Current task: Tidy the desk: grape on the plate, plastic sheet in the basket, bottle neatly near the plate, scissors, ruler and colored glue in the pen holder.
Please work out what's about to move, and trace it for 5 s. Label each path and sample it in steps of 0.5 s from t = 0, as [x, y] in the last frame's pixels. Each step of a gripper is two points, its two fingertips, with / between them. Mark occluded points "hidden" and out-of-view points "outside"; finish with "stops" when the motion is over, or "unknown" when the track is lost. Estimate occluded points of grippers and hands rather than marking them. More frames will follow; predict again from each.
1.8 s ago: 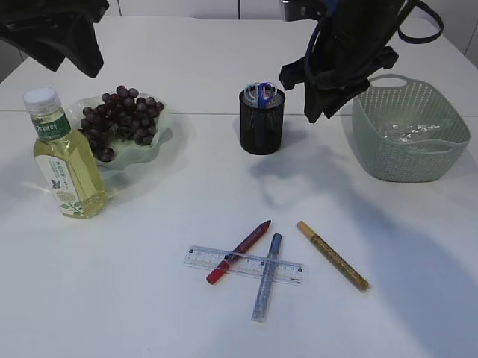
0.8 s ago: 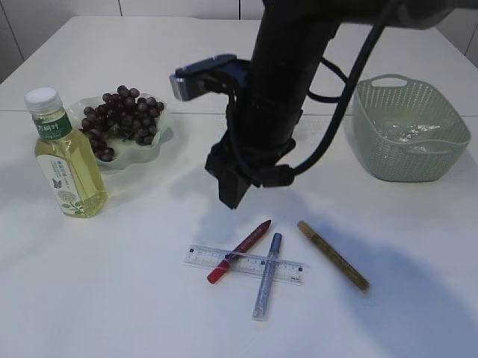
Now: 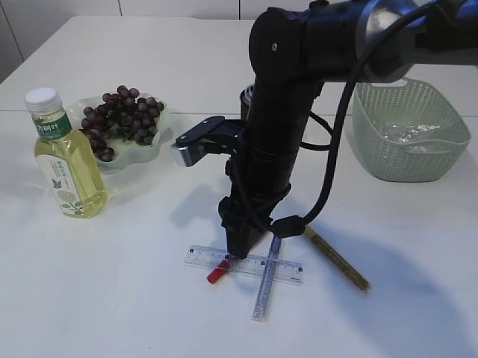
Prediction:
clear plastic ruler: [244, 265] [244, 265] [244, 265] [244, 265] [244, 265] [245, 265] [244, 264] [236, 257] [229, 247] [223, 236] [214, 209]
red glitter glue pen: [239, 252] [239, 252] [239, 252] [239, 252] [239, 252] [239, 252] [238, 251] [235, 249] [233, 248] stops
robot's right gripper: [238, 251]/[252, 228] [239, 270]/[253, 247] [240, 267]/[253, 244] [240, 264]/[253, 241] [242, 271]/[254, 248] [244, 280]/[256, 256] [244, 281]/[256, 257] [246, 275]/[254, 260] [242, 268]/[250, 254] [229, 252]/[238, 240] [207, 248]/[218, 237]

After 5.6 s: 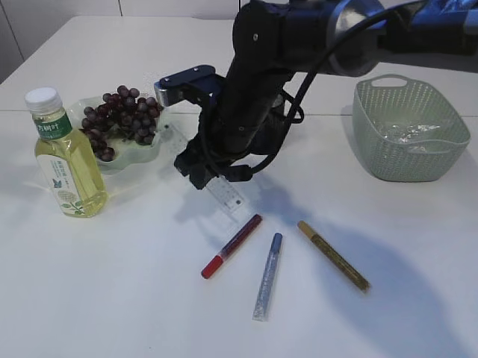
clear plastic ruler: [201, 168] [196, 122] [217, 91] [227, 53] [250, 45] [256, 49] [258, 53] [260, 58] [262, 62] [261, 65] [261, 68]
robot's right gripper: [198, 185]/[211, 176] [183, 134]/[197, 126] [210, 105]/[224, 98] [223, 64]/[238, 58] [241, 35]/[257, 30] [245, 50]/[260, 46] [248, 66]/[263, 63] [253, 66]/[267, 63] [253, 69]/[268, 66] [253, 77]/[267, 73] [253, 78]/[267, 74]

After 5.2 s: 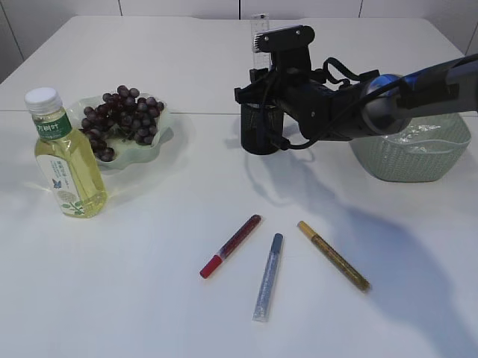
clear plastic ruler: [261, 69] [261, 69] [261, 69] [259, 93] [257, 107] stops
robot's right gripper: [253, 78]/[267, 74] [252, 78]/[268, 74] [253, 78]/[268, 74] [251, 78]/[268, 73] [251, 77]/[268, 72] [249, 64]/[267, 60] [242, 57]/[260, 52] [256, 85]/[274, 79] [308, 151]/[327, 144] [308, 159]/[330, 153] [293, 204]/[315, 196]

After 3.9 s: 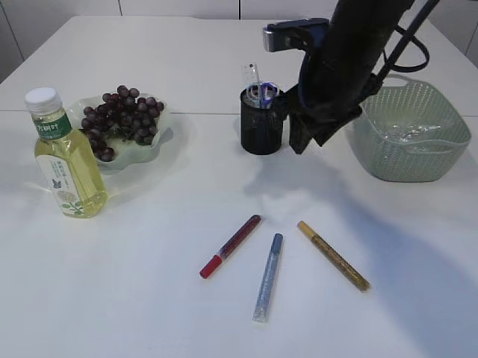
gold glitter glue pen: [333, 256] [333, 256] [333, 256] [333, 256] [333, 256] [333, 256] [333, 256] [333, 256] [333, 256] [327, 253] [325, 238]
robot's right gripper: [293, 146]/[312, 140] [310, 154]/[332, 147] [291, 201]/[313, 194] [305, 201]/[325, 191] [318, 236]/[339, 226] [317, 244]/[337, 233] [316, 256]/[335, 245] [314, 256]/[332, 245] [316, 255]/[329, 247] [318, 253]/[320, 251] [313, 227]/[316, 226]

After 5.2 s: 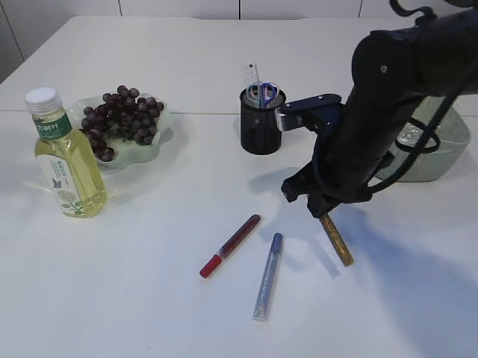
gold glitter glue pen: [329, 225] [293, 133] [264, 60] [256, 42] [263, 62] [265, 74] [261, 101] [257, 117] stops
robot's right gripper: [315, 211]/[318, 210] [288, 132]/[290, 131] [261, 51]/[263, 50] [253, 37]/[255, 36] [262, 57]/[264, 56] [262, 66]/[264, 66] [259, 68]/[267, 66] [253, 69]/[274, 66] [261, 69]/[285, 68] [281, 118]/[306, 116] [292, 136]/[319, 135]

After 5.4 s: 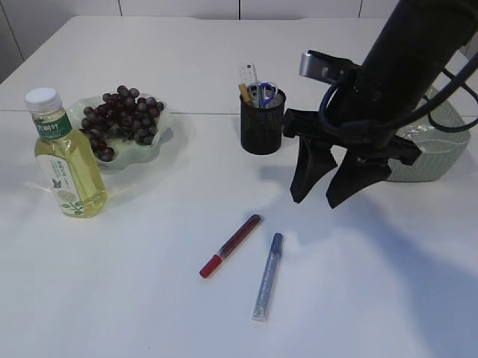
silver glitter glue pen: [268, 277] [268, 277] [268, 277] [268, 277] [268, 277] [268, 277] [270, 277] [279, 281] [295, 292] [298, 252] [298, 226]
robot's right gripper: [298, 193]/[329, 198] [300, 191]/[332, 199] [261, 232]/[290, 240] [262, 253]/[290, 260] [263, 263]/[291, 269] [262, 263]/[290, 270] [268, 262]/[280, 265] [274, 262]/[279, 263] [286, 278]/[291, 277] [284, 232]/[288, 231] [293, 204]/[298, 203]

